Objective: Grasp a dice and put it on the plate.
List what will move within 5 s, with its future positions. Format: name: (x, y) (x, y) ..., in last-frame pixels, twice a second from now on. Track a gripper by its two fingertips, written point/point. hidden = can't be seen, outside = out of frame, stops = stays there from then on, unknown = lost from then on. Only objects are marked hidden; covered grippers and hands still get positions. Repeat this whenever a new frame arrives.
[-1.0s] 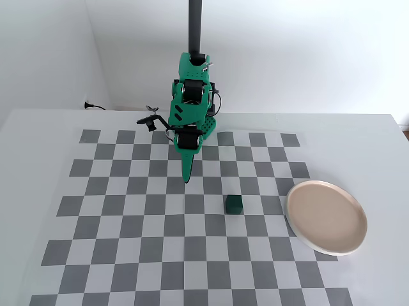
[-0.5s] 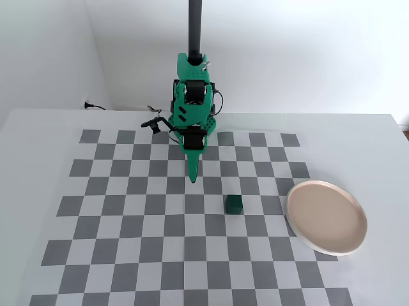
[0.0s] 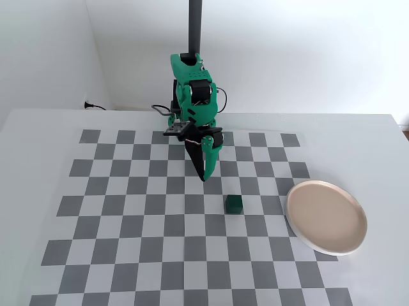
dark green cube: (234, 204) (234, 204) (234, 204) (234, 204) (234, 204) (234, 204) (237, 204) (238, 204) (254, 200) (289, 193) (325, 194)
gripper: (204, 182)/(204, 182) (209, 181)/(209, 181) (211, 183)/(221, 180) (217, 184)/(233, 179) (223, 193)/(241, 187) (227, 210)/(247, 203) (230, 213)/(249, 206) (233, 216)/(243, 212) (241, 214)/(251, 210) (290, 201)/(298, 194) (326, 206)/(333, 198)

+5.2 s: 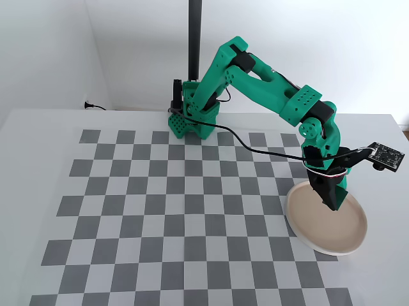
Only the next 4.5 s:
dark green cube: (336, 197) (334, 202) (326, 208) stops
gripper: (336, 208)/(342, 200) (334, 212)/(340, 204) (331, 214)/(341, 203) (330, 195)/(331, 195) (322, 161)/(322, 161) (260, 154)/(260, 154) (213, 161)/(213, 161) (186, 183)/(186, 183) (182, 185)/(182, 185) (180, 183)/(180, 183)

